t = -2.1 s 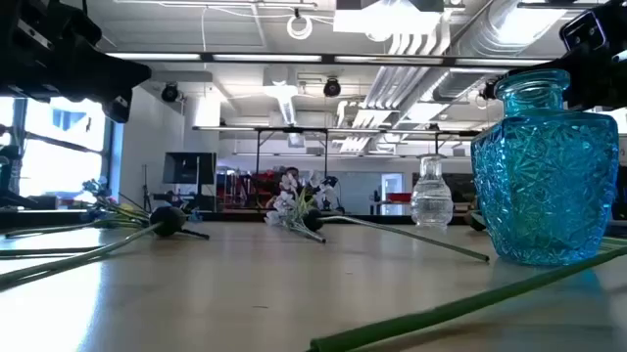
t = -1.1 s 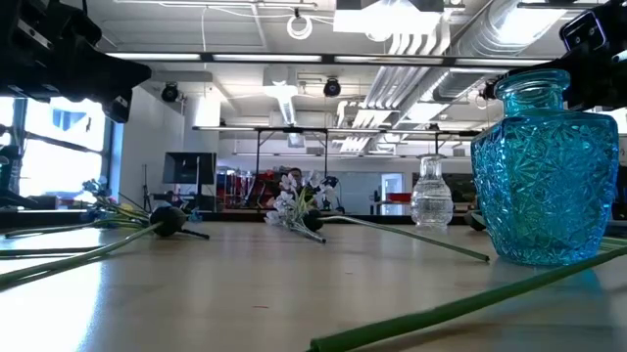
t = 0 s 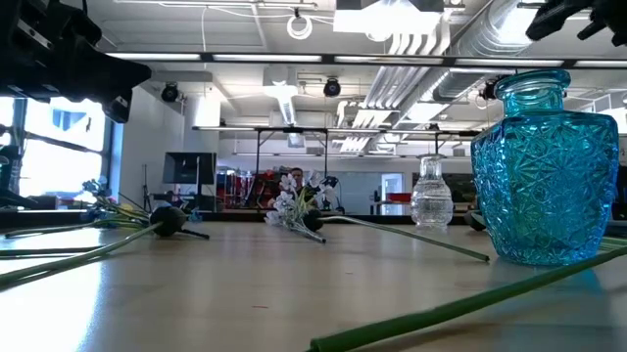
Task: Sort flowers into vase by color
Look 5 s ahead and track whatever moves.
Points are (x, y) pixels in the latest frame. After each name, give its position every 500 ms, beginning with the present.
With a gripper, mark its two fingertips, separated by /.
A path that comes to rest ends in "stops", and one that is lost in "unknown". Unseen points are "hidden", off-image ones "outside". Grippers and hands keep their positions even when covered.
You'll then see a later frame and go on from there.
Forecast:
dark tulip with green leaf: (524, 226) (524, 226) (524, 226) (524, 226) (524, 226) (503, 227) (468, 162) (433, 96) (404, 50) (396, 81) (389, 112)
clear glass vase: (431, 194) (431, 194) (431, 194) (431, 194) (431, 194) (424, 195) (415, 195) (407, 195) (400, 195) stops
robot's right gripper: outside (460, 30)/(460, 30) (491, 122)/(491, 123) (508, 200)/(529, 201) (506, 238)/(520, 236) (509, 239)/(510, 239) (522, 202)/(522, 202) (440, 93)/(440, 93) (395, 36)/(395, 36) (383, 76)/(384, 77) (381, 86)/(393, 88)

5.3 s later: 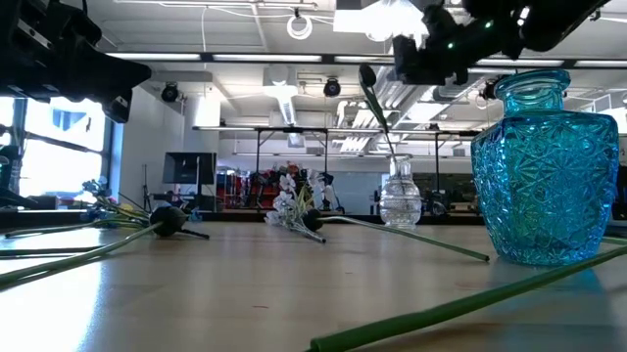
yellow tulip: (15, 252) (15, 252) (15, 252) (15, 252) (15, 252) (15, 252) (15, 252) (14, 248) (10, 229) (3, 213) (19, 227)
robot's left gripper: (151, 75)/(151, 75) (151, 75)/(151, 75) (151, 75)/(151, 75) (148, 30)/(148, 30) (178, 50)/(178, 50) outside outside outside outside outside (13, 195)/outside
robot's right gripper: (388, 76)/(403, 80) (420, 36)/(432, 46) (427, 27)/(429, 47) (429, 44)/(428, 62) stops

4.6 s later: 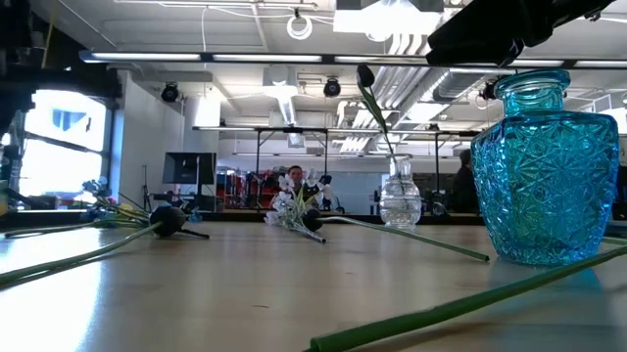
yellow tulip: (2, 210) (24, 231) (16, 233) (16, 233) (19, 237) (16, 235) (21, 206) (105, 123) (238, 15) (245, 12) (245, 12)
robot's left gripper: outside outside outside (21, 169)/(40, 168) (9, 222)/(40, 216) (11, 227)/(34, 226) (17, 218)/(18, 218) (156, 78)/(156, 78) outside stops
robot's right gripper: (428, 45)/(427, 60) (428, 45)/(427, 60) (428, 45)/(427, 60) (428, 46)/(427, 61) (428, 47)/(427, 61) (428, 47)/(427, 61) (429, 46)/(427, 61) (403, 0)/(392, 27) outside outside outside

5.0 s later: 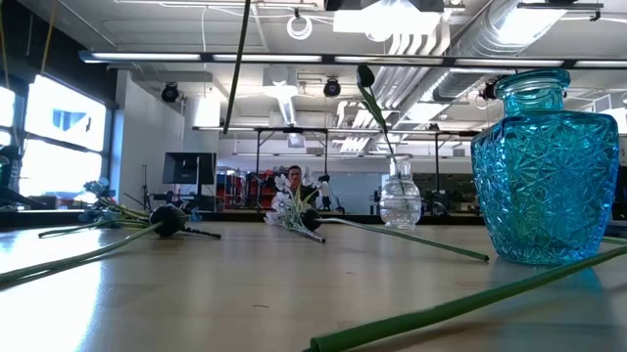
blue glass vase: (544, 173) (544, 173) (531, 180) (515, 190) (468, 203) (450, 211) stops
yellow tulip: (245, 12) (282, 30) hidden hidden (530, 10) (538, 19) (336, 16) (293, 160) (309, 234) (318, 235) (318, 235)
robot's left gripper: outside outside (231, 12)/(228, 3) (224, 16)/(221, 7) (224, 16)/(221, 8) (225, 17)/(222, 8) (225, 15)/(223, 6) (222, 21)/(219, 13) (220, 25)/(217, 16) (276, 97)/(275, 94) (352, 173)/(355, 172)
robot's right gripper: outside outside outside outside outside outside outside (267, 113)/(273, 131) (360, 99)/(371, 125) (468, 170)/(480, 180) (449, 185)/(470, 218)

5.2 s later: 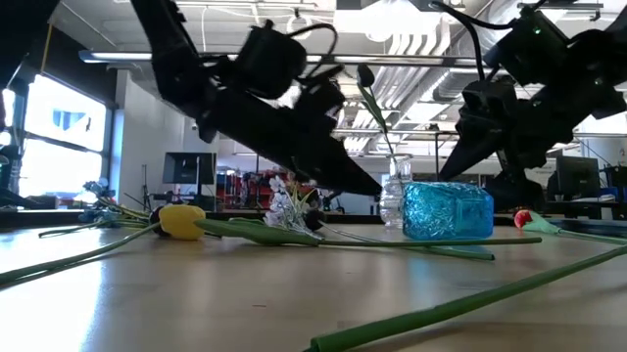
blue glass vase: (448, 211) (454, 211) (444, 195) (435, 180) (437, 182) stops
robot's left gripper: (377, 194)/(382, 194) (409, 205)/(415, 207) (410, 190)/(417, 193) (413, 156)/(417, 165) (417, 155)/(420, 166) (422, 143)/(426, 153) (366, 120)/(368, 131) (207, 160)/(195, 166) (203, 210)/(189, 220) (197, 174)/(186, 179) (144, 113)/(139, 116)
robot's right gripper: (441, 179)/(460, 217) (441, 189)/(459, 222) (447, 178)/(454, 205) (441, 142)/(443, 158) (452, 157)/(450, 167) (460, 171)/(461, 179) (485, 123)/(485, 136) outside/(483, 25) outside (284, 115)/(297, 130) (266, 241)/(279, 236)

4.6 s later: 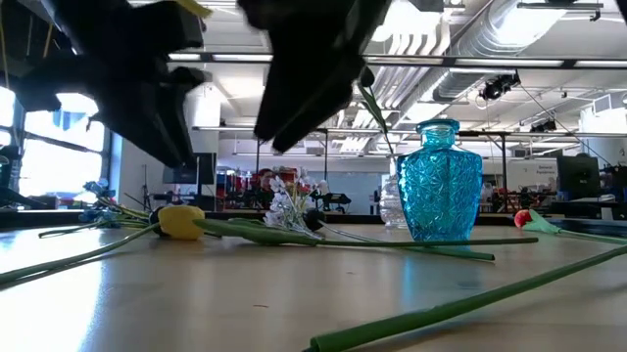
yellow tulip: (316, 235) (323, 233) (368, 141) (413, 49) (430, 15) (427, 20) (422, 41) (426, 96) (444, 108) (438, 113) (428, 117)
robot's left gripper: (190, 159)/(180, 163) (143, 111)/(137, 114) (132, 116)/(126, 119) (139, 99)/(135, 103) (148, 90)/(144, 93) (149, 89)/(146, 92) (149, 89)/(146, 92) (149, 89)/(146, 92) (149, 88)/(146, 91) stops
robot's right gripper: (263, 143)/(278, 154) (270, 244)/(281, 239) (285, 216)/(286, 216) outside outside outside outside outside/(433, 15) outside/(456, 17) outside (563, 151)/(578, 162)

